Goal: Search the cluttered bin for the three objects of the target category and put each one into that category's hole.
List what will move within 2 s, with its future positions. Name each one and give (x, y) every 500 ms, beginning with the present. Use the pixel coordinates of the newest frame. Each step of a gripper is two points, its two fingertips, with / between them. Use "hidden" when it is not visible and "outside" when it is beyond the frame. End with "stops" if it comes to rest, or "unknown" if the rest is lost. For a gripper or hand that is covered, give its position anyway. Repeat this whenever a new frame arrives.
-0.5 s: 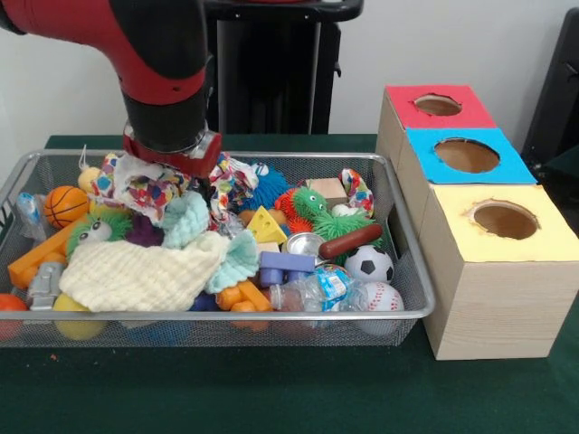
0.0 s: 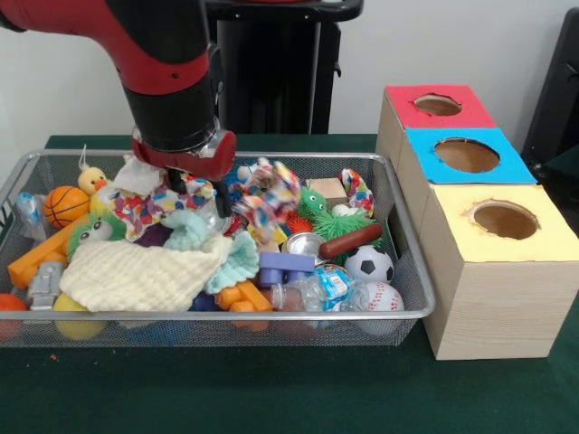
large crumpled polka-dot paper: (161, 194) (197, 191) (201, 182) stops
small crumpled polka-dot paper: (268, 198) (287, 219) stops
gripper: (210, 212)/(180, 204) (251, 221)/(220, 214) (265, 151)/(234, 145) (207, 29)/(176, 21) (93, 68)/(67, 59)

